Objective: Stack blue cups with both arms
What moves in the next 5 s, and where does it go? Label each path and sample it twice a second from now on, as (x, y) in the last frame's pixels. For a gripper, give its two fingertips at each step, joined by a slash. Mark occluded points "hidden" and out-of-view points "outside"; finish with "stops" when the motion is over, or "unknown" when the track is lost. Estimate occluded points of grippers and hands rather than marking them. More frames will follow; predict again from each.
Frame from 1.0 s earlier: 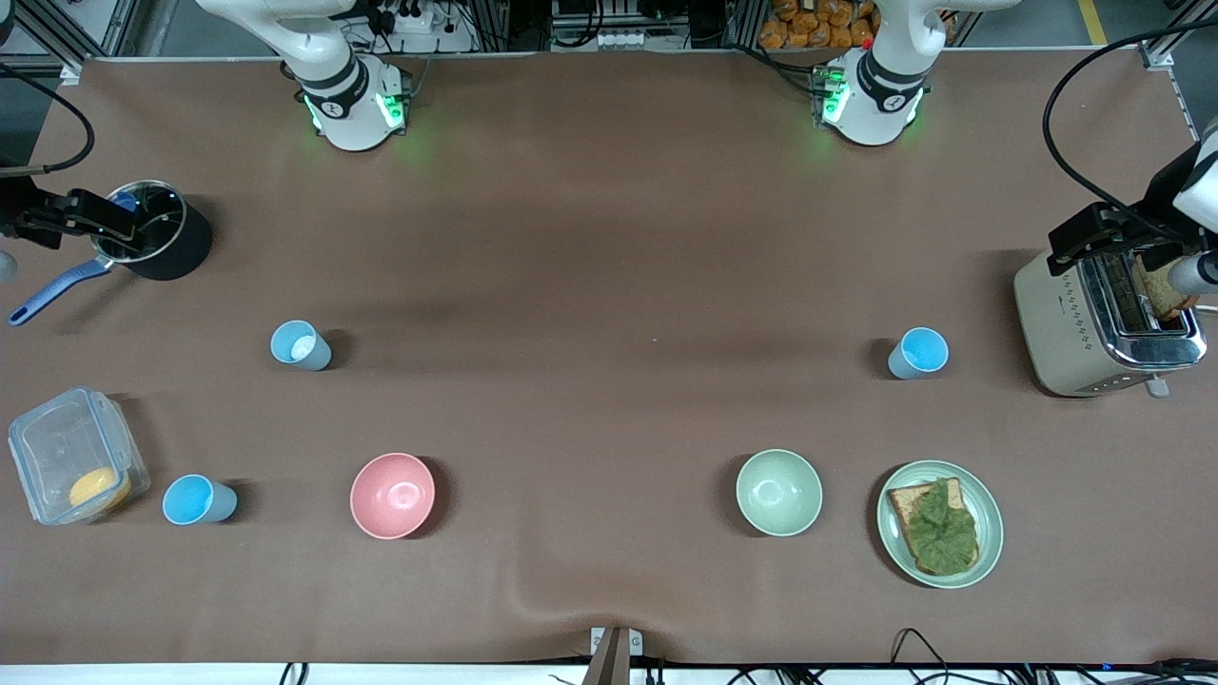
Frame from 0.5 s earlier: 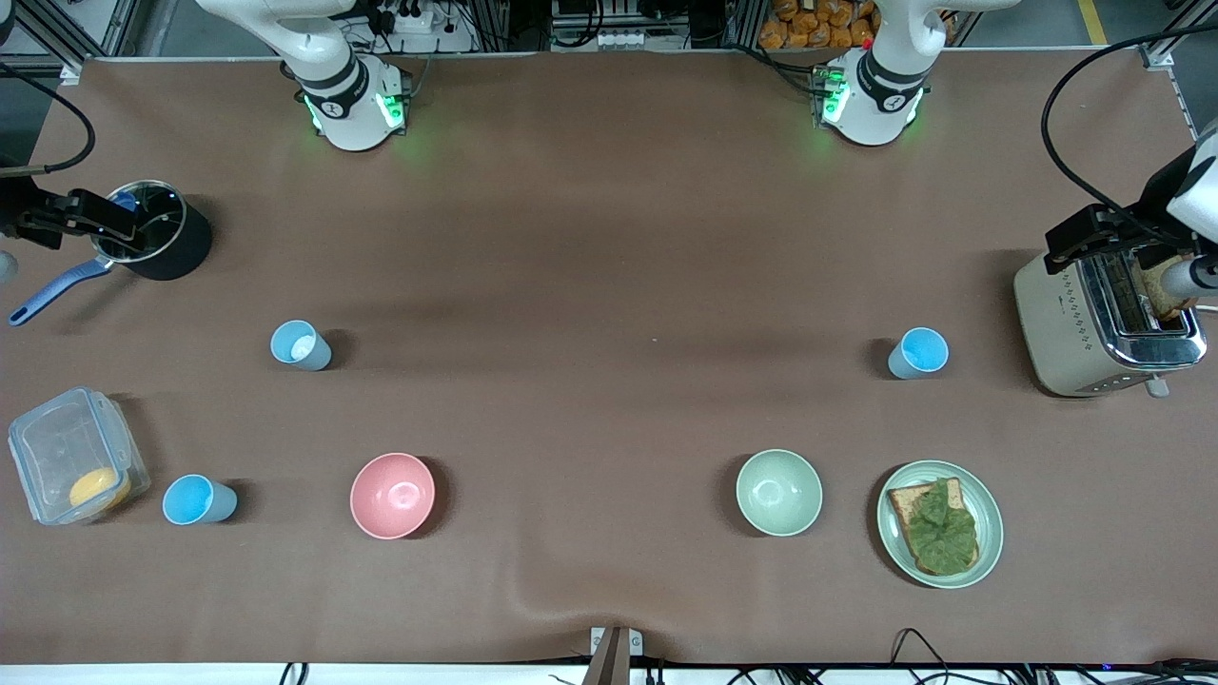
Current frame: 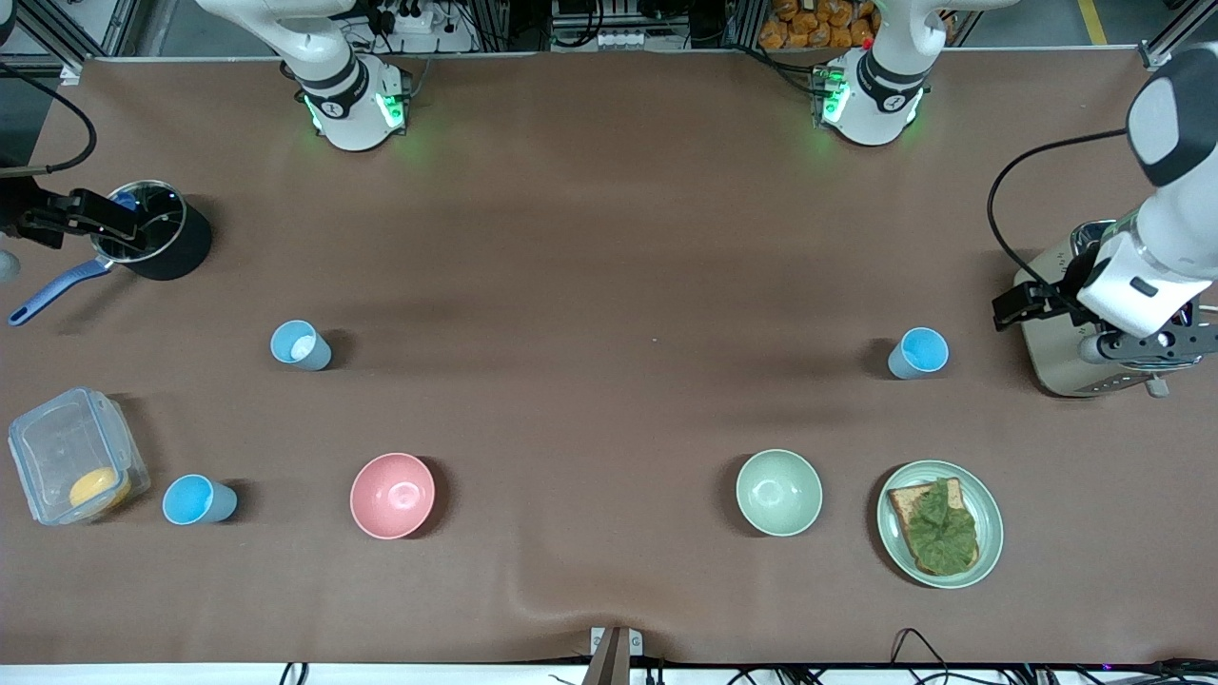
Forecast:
pale blue cup: (301, 346) (301, 346) (301, 346) (301, 346) (302, 347) (305, 347) (308, 348) (408, 344) (539, 332) (564, 334) (582, 337)
bright blue cup: (917, 354) (917, 354) (917, 354) (917, 354) (919, 355) (924, 359) (928, 363) (916, 356) (891, 354) (843, 346) (794, 338)
robot's left gripper: (1001, 326)/(1070, 320) (966, 346)/(1028, 341) (931, 358)/(986, 354) (930, 351)/(983, 346) (932, 348)/(955, 346) (945, 362)/(946, 362) (954, 362)/(956, 362) (954, 349)/(956, 349) (919, 349)/(921, 349) (869, 341)/(871, 340) (819, 327)/(821, 327)
robot's right gripper: (65, 242)/(142, 243) (121, 274)/(192, 274) (186, 335)/(246, 335) (220, 348)/(274, 346) (237, 347)/(287, 344) (269, 346)/(294, 346) (287, 348)/(289, 348) (369, 345)/(370, 345) (525, 325)/(527, 325) (583, 331)/(584, 331) (575, 336)/(602, 345)

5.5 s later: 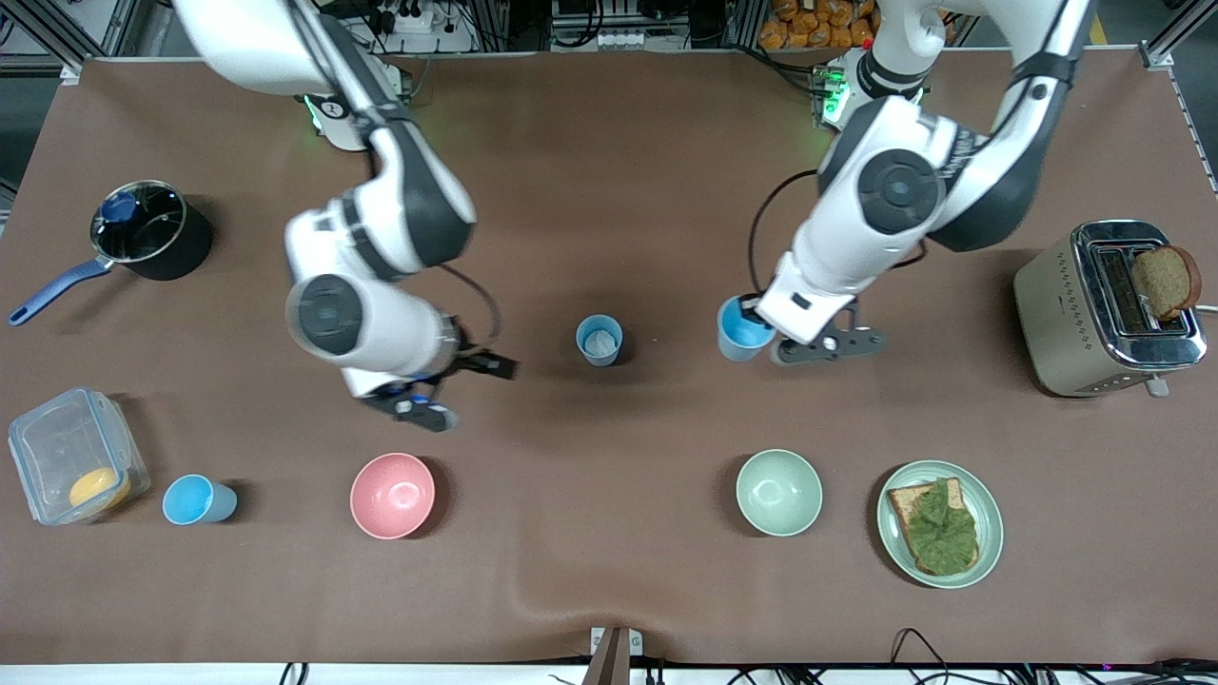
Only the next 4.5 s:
bright blue cup: (744, 329) (649, 313) (601, 315) (595, 326) stops
robot's left gripper: (767, 323)/(769, 323) (669, 305)/(671, 304) (616, 300)/(617, 300) (613, 313)/(614, 313) (618, 342)/(644, 334) (766, 375)/(830, 349) (906, 350)/(981, 329) (1007, 291)/(1092, 283) (1051, 279)/(1135, 272) (1046, 281)/(1129, 275)
robot's right gripper: (453, 348)/(507, 366) (295, 356)/(355, 369) (140, 325)/(207, 332) (75, 243)/(148, 252) (81, 242)/(154, 250) stops

